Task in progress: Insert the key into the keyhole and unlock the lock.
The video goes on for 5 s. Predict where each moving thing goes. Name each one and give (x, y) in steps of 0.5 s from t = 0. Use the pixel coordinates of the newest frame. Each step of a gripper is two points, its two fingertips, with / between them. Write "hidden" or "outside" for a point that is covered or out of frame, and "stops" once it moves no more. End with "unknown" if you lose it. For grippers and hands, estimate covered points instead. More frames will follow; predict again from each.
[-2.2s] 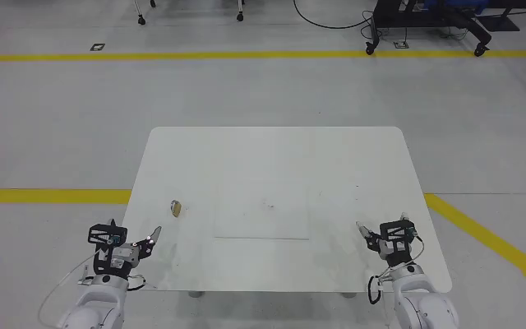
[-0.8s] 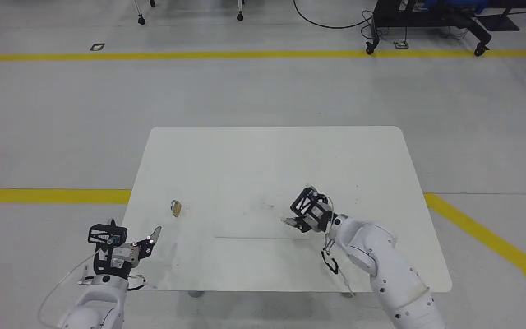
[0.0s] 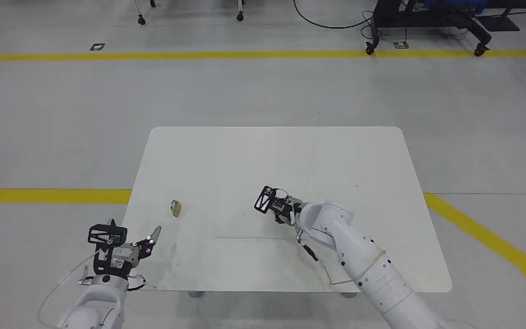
robot's left gripper: (110, 222)/(163, 230) (110, 222)/(163, 230) (110, 222)/(163, 230) (110, 222)/(163, 230) (110, 222)/(163, 230) (110, 222)/(163, 230) (110, 222)/(163, 230) (126, 217)/(176, 235) (204, 218)/(221, 254) (219, 207)/(230, 227) (222, 218)/(230, 245)
robot's right gripper: (271, 207)/(272, 204) (267, 209)/(273, 197) (268, 208)/(271, 201) (271, 201)/(271, 201) (273, 198)/(273, 198) (277, 198)/(277, 198) (276, 198)/(276, 198) (276, 198)/(276, 198) (276, 198)/(276, 198) (276, 198)/(276, 198) (269, 202)/(269, 202)

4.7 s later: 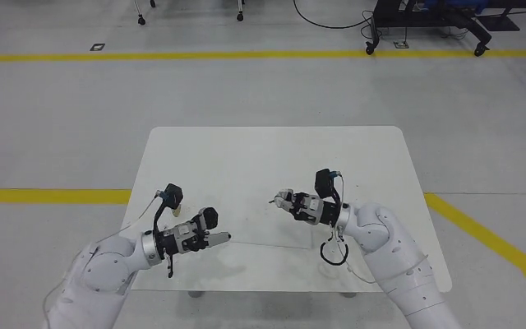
small silver key: (274, 201) (266, 208) (261, 213) (258, 213) (257, 213) (259, 213) (256, 217) (257, 224) (258, 226) (259, 222) (271, 205)
robot's left gripper: (216, 214)/(228, 238) (230, 213)/(238, 239) (252, 212)/(259, 226) (254, 212)/(259, 221) (258, 214)/(258, 214) (257, 217)/(257, 217) (252, 223)/(252, 223) (254, 229)/(254, 229) (253, 227)/(253, 227) (240, 217)/(251, 233) (188, 203)/(201, 226)
robot's right gripper: (274, 199)/(274, 199) (265, 208)/(265, 208) (261, 210)/(261, 210) (258, 211)/(258, 211) (256, 212)/(256, 212) (259, 210)/(259, 209) (259, 219)/(259, 214) (258, 228)/(257, 224) (259, 228)/(259, 228) (259, 227)/(259, 227) (279, 205)/(279, 205)

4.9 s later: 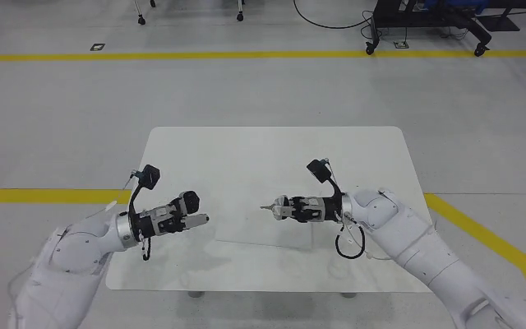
brass padlock: hidden hidden (176, 208) (176, 208) (176, 209) (187, 205) (207, 197) (226, 189) (243, 179) (247, 189) (247, 187)
small silver key: (268, 207) (283, 196) (283, 196) (283, 196) (283, 196) (282, 196) (281, 197) (275, 201) (254, 213) (246, 210) (244, 205)
robot's left gripper: (198, 199)/(207, 220) (181, 210)/(197, 231) (144, 203)/(182, 209) (172, 199)/(188, 201) (178, 203)/(179, 203) (188, 193)/(188, 193) (215, 185)/(215, 185) (219, 181)/(219, 181) (242, 171)/(242, 171) (243, 182)/(243, 182) (242, 186)/(242, 185)
robot's right gripper: (272, 210)/(272, 210) (286, 199)/(286, 199) (286, 199)/(286, 199) (286, 199)/(286, 199) (286, 199)/(286, 199) (286, 199)/(286, 199) (286, 199)/(286, 199) (279, 204)/(279, 204) (254, 220)/(255, 220) (248, 213)/(248, 213) (249, 205)/(249, 205)

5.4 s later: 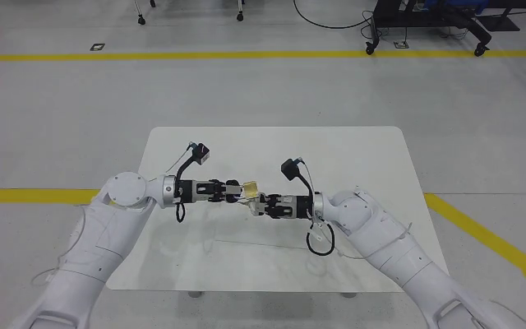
brass padlock: (247, 190) (242, 185) (236, 180) (233, 176) (240, 178) (251, 174) (245, 166) (244, 161) (247, 164) (249, 167) (249, 170)
small silver key: (245, 203) (248, 203) (251, 202) (257, 192) (274, 143) (262, 148) (262, 152) (250, 170) (245, 178) (249, 174) (251, 167)
robot's left gripper: (242, 191)/(242, 191) (240, 189)/(240, 189) (228, 172)/(228, 172) (225, 174)/(225, 174) (233, 177)/(233, 177) (246, 173)/(246, 173) (247, 173)/(247, 174) (240, 160)/(240, 160) (242, 168)/(241, 168) (247, 176)/(247, 176) (241, 174)/(241, 174)
robot's right gripper: (248, 205)/(248, 205) (247, 207)/(247, 207) (253, 205)/(253, 205) (257, 194)/(257, 194) (277, 147)/(277, 147) (265, 152)/(265, 152) (268, 151)/(268, 151) (254, 174)/(254, 174) (249, 182)/(248, 182) (253, 177)/(253, 177) (281, 145)/(281, 145)

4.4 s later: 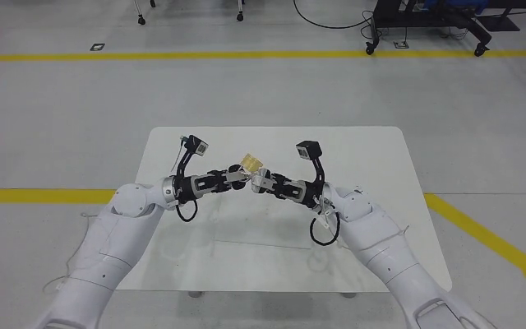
brass padlock: (249, 166) (249, 169) (250, 172) (247, 176) (240, 182) (233, 181) (233, 180) (233, 179) (233, 177) (238, 168) (242, 158)
small silver key: (248, 175) (251, 168) (253, 161) (254, 160) (252, 167) (271, 161) (273, 161) (273, 162) stops
robot's left gripper: (247, 175)/(246, 175) (241, 173)/(241, 173) (248, 178)/(248, 178) (249, 175)/(249, 176) (243, 171)/(243, 171) (236, 169)/(236, 169) (236, 169)/(236, 169) (233, 160)/(233, 160) (240, 173)/(240, 173) (241, 172)/(241, 172) (241, 148)/(241, 148)
robot's right gripper: (252, 178)/(252, 178) (281, 150)/(281, 150) (263, 153)/(262, 153) (254, 167)/(254, 167) (256, 171)/(256, 171) (276, 164)/(275, 164) (276, 164)/(275, 164) (275, 165)/(274, 164) (276, 169)/(276, 169) (280, 165)/(280, 164) (277, 171)/(277, 171)

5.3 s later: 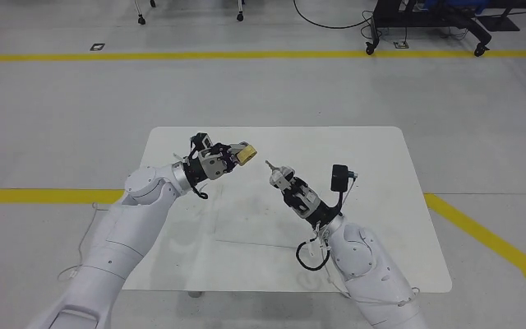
brass padlock: (245, 153) (245, 153) (245, 153) (251, 160) (256, 167) stops
small silver key: (271, 166) (272, 167) (278, 170) (271, 176) (265, 183) stops
robot's left gripper: (249, 147)/(249, 146) (249, 147)/(249, 146) (249, 147)/(249, 146) (252, 148)/(252, 147) (259, 161)/(259, 160) stops
robot's right gripper: (272, 172)/(273, 171) (273, 172)/(273, 172) (279, 174)/(279, 174) (273, 180)/(273, 180) (267, 187)/(267, 187) (268, 187)/(268, 188) (268, 186)/(268, 186) (270, 184)/(270, 184) stops

